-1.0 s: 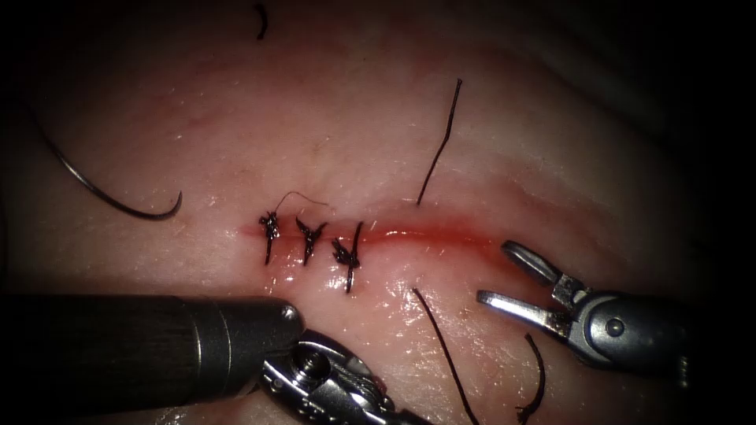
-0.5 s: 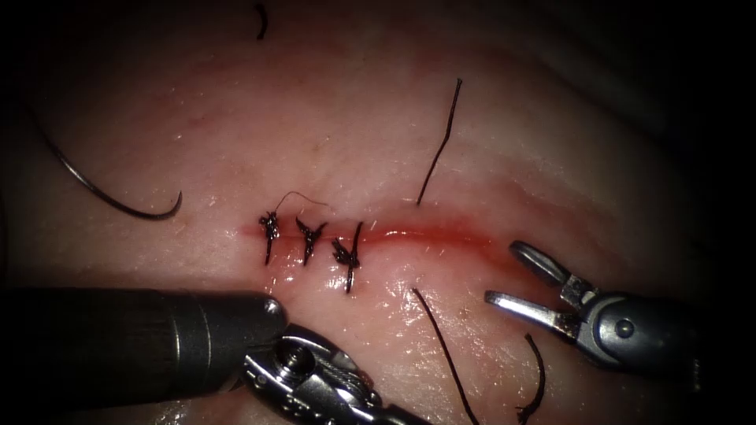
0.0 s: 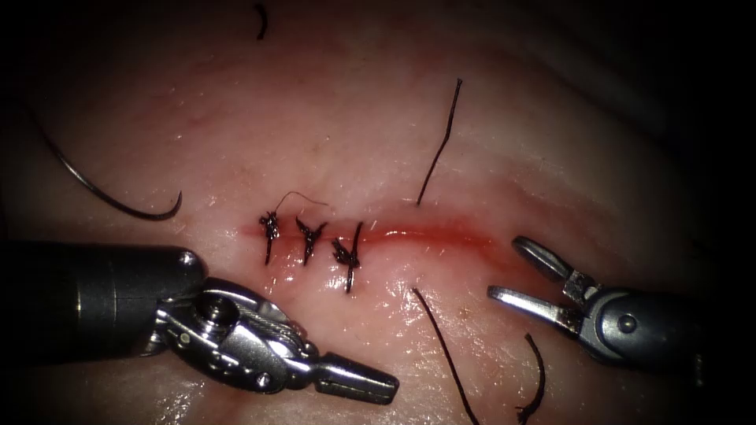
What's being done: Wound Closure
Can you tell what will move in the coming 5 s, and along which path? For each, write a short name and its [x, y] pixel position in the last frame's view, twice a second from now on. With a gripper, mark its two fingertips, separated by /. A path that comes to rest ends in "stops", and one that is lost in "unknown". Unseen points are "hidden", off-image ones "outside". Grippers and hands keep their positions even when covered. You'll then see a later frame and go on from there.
black suture thread: [446, 352] [446, 352] [444, 352] [435, 352] [412, 350] [413, 339] [418, 340] [422, 341] stops
left gripper: [398, 381]/[391, 401] [450, 361]/[437, 418] [480, 371]/[470, 420] [483, 388]/[479, 408] [446, 359]/[441, 378] [443, 335]/[437, 356] [448, 333]/[442, 354] [453, 331]/[448, 351] stops
right gripper: [516, 241]/[489, 292] [517, 240]/[491, 290] [519, 240]/[493, 290] [522, 238]/[494, 293] [519, 231]/[485, 306] [475, 240]/[454, 314] [433, 254]/[421, 300] [391, 268]/[388, 287] [395, 268]/[395, 282] stops

